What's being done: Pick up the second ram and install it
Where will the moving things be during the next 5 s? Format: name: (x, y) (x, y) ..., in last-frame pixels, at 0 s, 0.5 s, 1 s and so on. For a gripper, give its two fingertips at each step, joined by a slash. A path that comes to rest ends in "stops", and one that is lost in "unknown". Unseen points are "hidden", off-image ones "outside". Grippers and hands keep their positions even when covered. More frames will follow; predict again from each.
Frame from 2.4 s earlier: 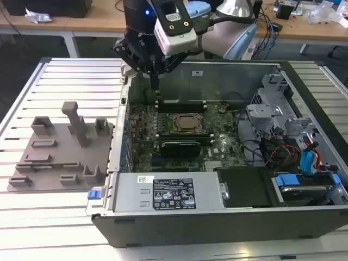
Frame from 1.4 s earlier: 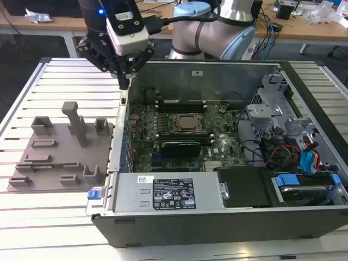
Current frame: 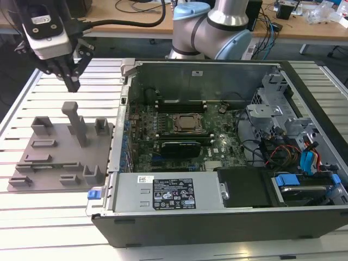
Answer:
gripper: (74, 89)/(74, 89) (57, 90)/(57, 90) (40, 91)/(40, 91) (30, 94)/(30, 94) (22, 103)/(22, 103) (17, 115)/(17, 115) stops

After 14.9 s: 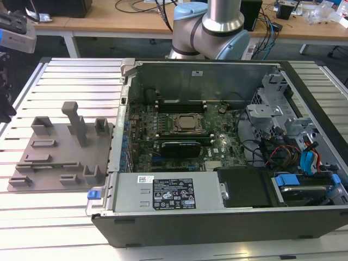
gripper: (13, 114)/(8, 119) (19, 118)/(15, 124) (23, 125)/(19, 130) (26, 128)/(22, 134) (27, 131)/(24, 136) (27, 131)/(24, 137) (31, 136)/(28, 142) (32, 139)/(30, 145) (35, 142)/(32, 148) (36, 144)/(33, 150) (39, 148)/(36, 154)

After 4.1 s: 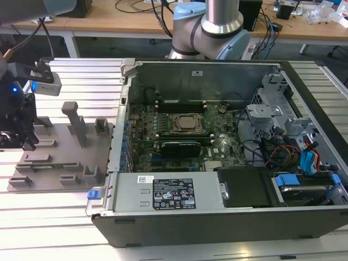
gripper: (35, 143)/(32, 148) (37, 145)/(34, 150) (40, 149)/(37, 155) (42, 153)/(39, 158) (44, 156)/(42, 161) (46, 159)/(44, 164) (48, 162)/(46, 168) (49, 164)/(47, 169) (49, 166)/(48, 167) stops

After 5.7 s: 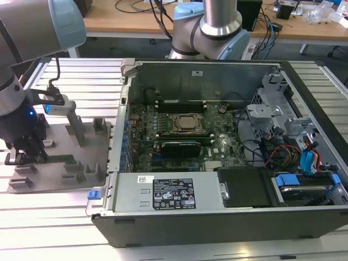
green RAM stick: (43, 160) (39, 155) (36, 151) (34, 147) (30, 142) (27, 137) (23, 132) (20, 127) (17, 122) (14, 117) (11, 113)
gripper: (43, 158)/(43, 160) (41, 154)/(40, 156) (38, 150)/(37, 152) (34, 146)/(34, 147) (32, 142)/(31, 143) (29, 138)/(28, 139) (26, 134)/(25, 135) (22, 128)/(21, 129) (16, 120)/(15, 121) (13, 115)/(12, 116) (9, 110)/(8, 112)

